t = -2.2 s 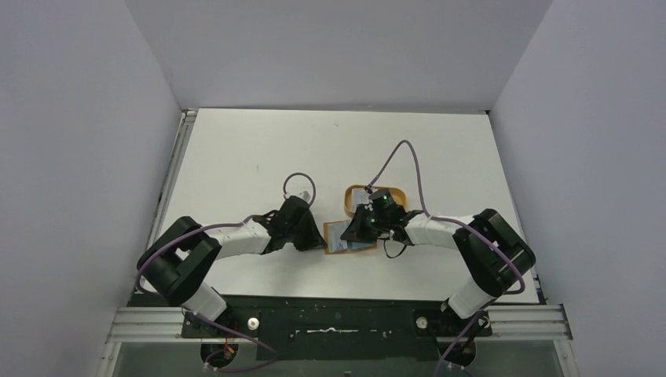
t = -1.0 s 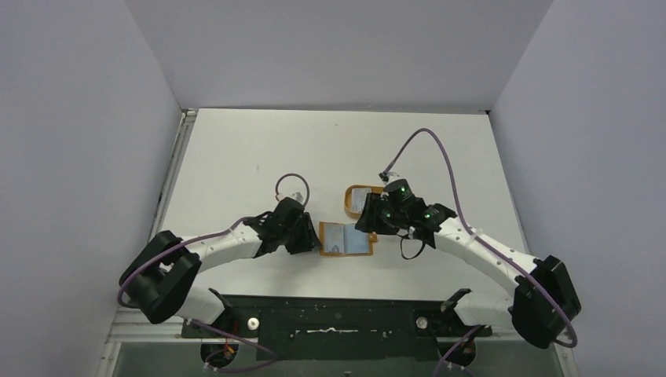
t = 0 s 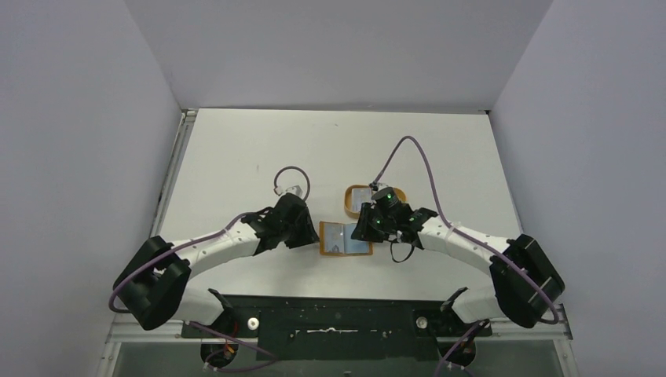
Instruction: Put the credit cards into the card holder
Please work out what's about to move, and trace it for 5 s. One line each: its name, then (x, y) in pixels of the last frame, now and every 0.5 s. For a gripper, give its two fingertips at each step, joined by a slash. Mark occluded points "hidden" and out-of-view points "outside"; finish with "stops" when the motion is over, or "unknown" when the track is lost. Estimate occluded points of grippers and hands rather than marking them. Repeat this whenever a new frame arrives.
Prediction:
robot's left gripper: (312, 241)/(318, 239) (314, 244)/(315, 244) (319, 243)/(320, 243) (321, 243)/(322, 243) (314, 243)/(318, 242) (281, 239)/(307, 232) (273, 250)/(296, 239) (277, 250)/(298, 241) stops
robot's right gripper: (352, 237)/(355, 237) (345, 241)/(345, 241) (345, 243)/(345, 243) (342, 243)/(342, 243) (343, 237)/(346, 237) (375, 202)/(390, 206) (366, 203)/(382, 207) (364, 201)/(378, 205) (363, 200)/(372, 203) (368, 201)/(374, 203) (373, 201)/(375, 202)

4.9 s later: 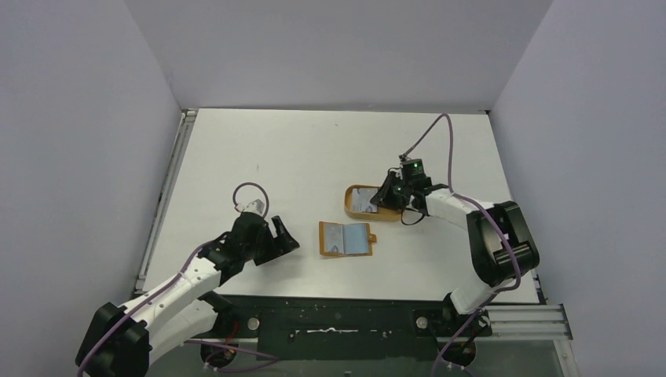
silver credit card: (370, 200) (376, 199) (373, 208) (364, 222) (363, 235) (369, 238) (374, 241) stops
robot's left gripper: (280, 253)/(298, 245) (280, 253)/(298, 245) (281, 244)/(299, 237) (279, 242)/(303, 234) (305, 240)/(330, 240) (319, 231)/(341, 232) (339, 235)/(354, 236) (337, 239)/(351, 240) (338, 239)/(344, 240) (340, 240)/(341, 240) (334, 239)/(345, 241)
robot's right gripper: (373, 201)/(374, 202) (377, 200)/(378, 200) (386, 191)/(386, 191) (380, 197)/(380, 197) (368, 244)/(368, 244) (372, 242)/(372, 242) stops

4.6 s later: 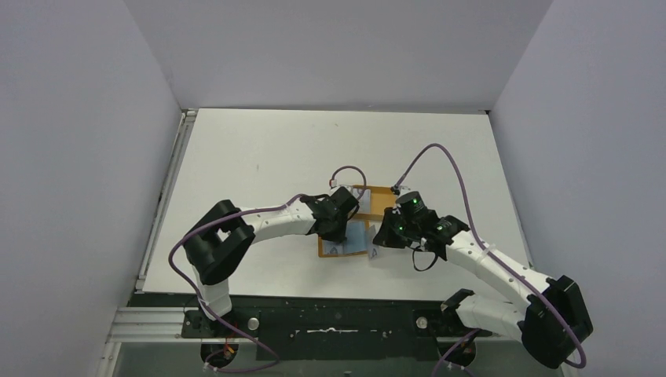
robot's left gripper: (340, 240)/(341, 240) (333, 239)/(346, 241) (340, 231)/(358, 235) (336, 235)/(351, 240) stops

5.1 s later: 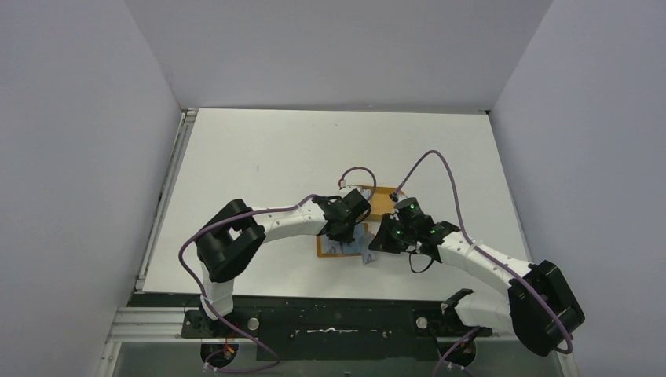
silver credit card: (367, 247) (362, 247) (358, 246) (350, 246) (339, 247) (335, 247) (335, 247) (339, 243) stops
robot's left gripper: (345, 239)/(347, 239) (339, 239)/(348, 241) (328, 238)/(344, 241) (302, 248)/(321, 247) (296, 251)/(317, 244) (304, 244)/(323, 235) (305, 244)/(317, 238) (308, 242)/(313, 240) (311, 241)/(315, 239) stops
robot's right gripper: (371, 247)/(371, 247) (365, 248)/(365, 248) (361, 246)/(361, 246) (352, 246)/(352, 246) (342, 246)/(342, 246) (335, 244)/(335, 244) (338, 243)/(338, 243) stops

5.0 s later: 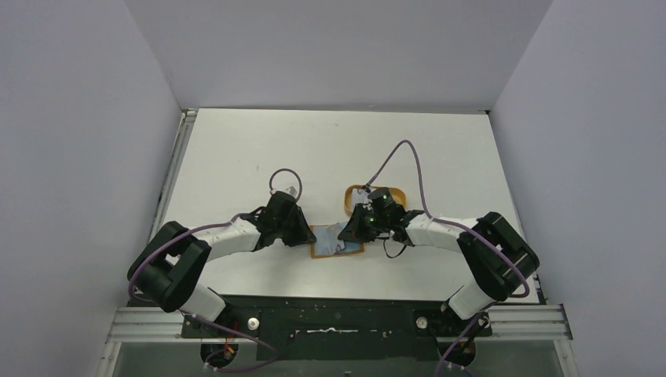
robot's left gripper: (314, 239)/(316, 239) (314, 239)/(316, 238) (315, 238)/(316, 238) (316, 238)/(316, 238) (313, 239)/(318, 237) (307, 243)/(314, 240) (310, 243)/(311, 242) (310, 243)/(311, 242) (310, 243)/(313, 242) (301, 244)/(314, 239) (274, 243)/(300, 236)
robot's right gripper: (339, 238)/(339, 238) (340, 238)/(340, 238) (340, 239)/(340, 239) (337, 240)/(337, 240) (333, 241)/(334, 241) (331, 241)/(335, 242) (330, 243)/(331, 243) (327, 243)/(328, 243) (327, 242)/(338, 243) (353, 206)/(369, 208) (372, 196)/(388, 201)

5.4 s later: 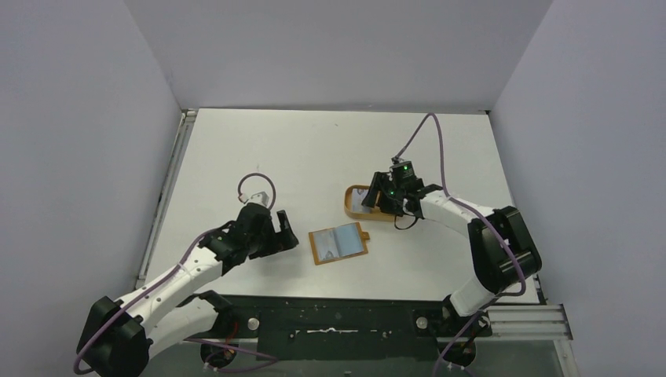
robot's right gripper: (364, 204)/(380, 209) (361, 203)/(374, 207) (366, 202)/(374, 205) (370, 203)/(375, 205) (373, 202)/(374, 202) (377, 199)/(377, 199) (375, 200)/(375, 200) (370, 201)/(376, 205) (367, 200)/(380, 206) (363, 202)/(375, 207) (368, 202)/(378, 206)

